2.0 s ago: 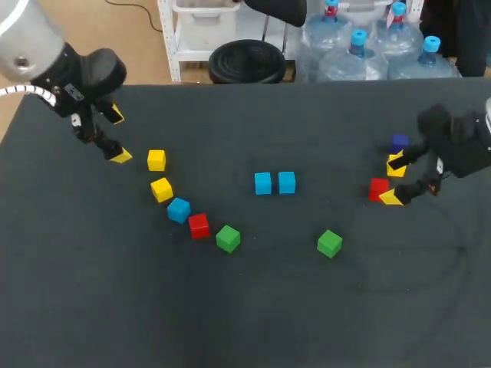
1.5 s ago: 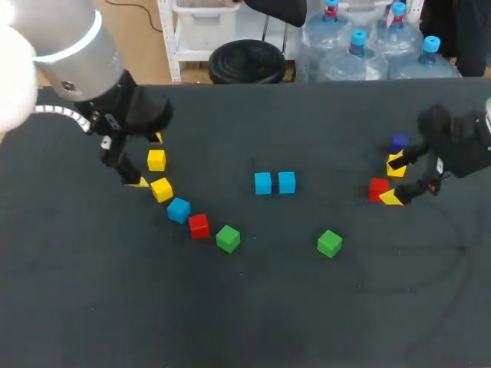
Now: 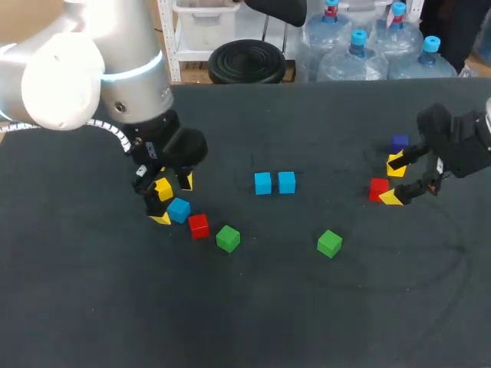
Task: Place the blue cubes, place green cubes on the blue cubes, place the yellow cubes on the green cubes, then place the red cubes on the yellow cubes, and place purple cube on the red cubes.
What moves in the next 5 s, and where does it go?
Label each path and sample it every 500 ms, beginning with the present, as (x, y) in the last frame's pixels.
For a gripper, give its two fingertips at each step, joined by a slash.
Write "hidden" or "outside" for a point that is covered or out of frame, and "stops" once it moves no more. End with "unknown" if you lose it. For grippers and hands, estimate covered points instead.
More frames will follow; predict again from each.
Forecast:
light blue cube: (179, 211) (179, 211) (179, 211) (179, 211) (179, 211) (179, 211) (179, 211) (180, 209) (182, 206) (185, 194) (198, 183)
robot's left gripper: (187, 189)/(167, 220) (187, 186)/(167, 219) (185, 186)/(165, 219) (188, 194)/(166, 226) (187, 196)/(164, 228) (188, 195)/(165, 227) (191, 192)/(167, 224) (185, 200)/(173, 216) (184, 203)/(176, 214) (188, 187)/(182, 198) (196, 176)/(193, 187)

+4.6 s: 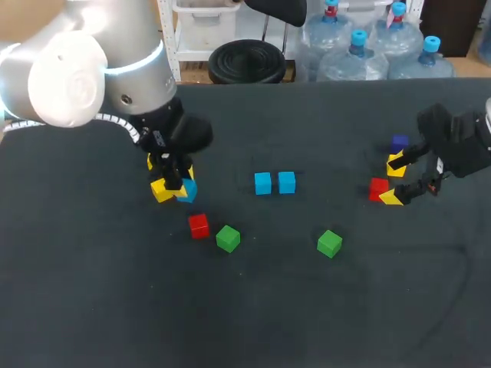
light blue cube: (186, 190) (201, 182) (215, 178) (226, 177) (232, 179) (237, 181) stops
robot's left gripper: (188, 183)/(182, 194) (200, 174)/(197, 185) (216, 169)/(215, 180) (227, 169)/(226, 180) (235, 171)/(234, 181) (237, 174)/(237, 184) (239, 175)/(239, 185) (237, 177)/(237, 188) (237, 178)/(237, 188) (238, 176)/(238, 186) (238, 172)/(238, 192)

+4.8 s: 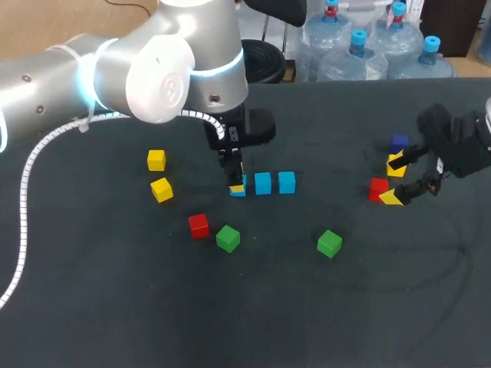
robot's left gripper: (238, 175)/(238, 188) (239, 167)/(239, 197) (237, 165)/(237, 195) (237, 167)/(237, 194) (239, 177)/(239, 187) (239, 176)/(240, 188) (239, 177)/(240, 187) (238, 177)/(239, 187) (238, 171)/(239, 194) (231, 162)/(233, 193) (213, 168)/(216, 199)

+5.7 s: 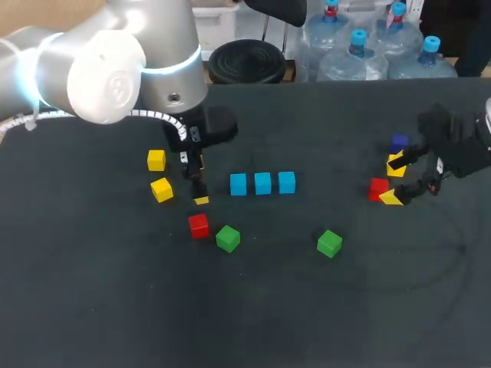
robot's left gripper: (198, 168)/(202, 200) (195, 165)/(200, 197) (183, 161)/(188, 194) (156, 162)/(161, 197) (153, 176)/(159, 214) (177, 193)/(191, 231) (205, 196)/(222, 230) (215, 197)/(238, 226) (222, 206)/(250, 235) (220, 216)/(249, 245) (216, 220)/(249, 248)

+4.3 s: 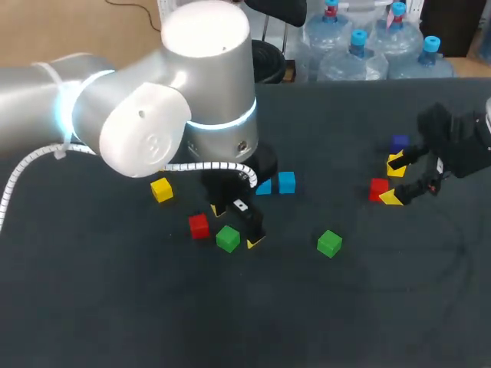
green cube: (228, 239) (228, 239) (228, 239) (228, 239) (228, 239) (228, 239) (228, 239) (228, 239) (229, 239) (233, 226) (238, 205)
robot's left gripper: (221, 213)/(250, 242) (217, 218)/(249, 247) (215, 222)/(248, 251) (215, 225)/(245, 250) (215, 227)/(243, 250) (215, 231)/(239, 250) (212, 232)/(237, 252) (214, 234)/(231, 248) (217, 235)/(228, 244) (222, 231)/(232, 241) (229, 200)/(234, 212)

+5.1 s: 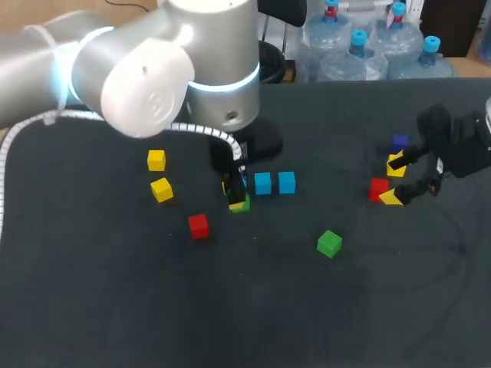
green cube: (239, 201) (242, 188) (246, 180) (248, 178) (250, 173) stops
robot's left gripper: (230, 193)/(234, 205) (235, 180)/(236, 192) (241, 172)/(242, 184) (243, 170)/(243, 182) (245, 165)/(245, 176) stops

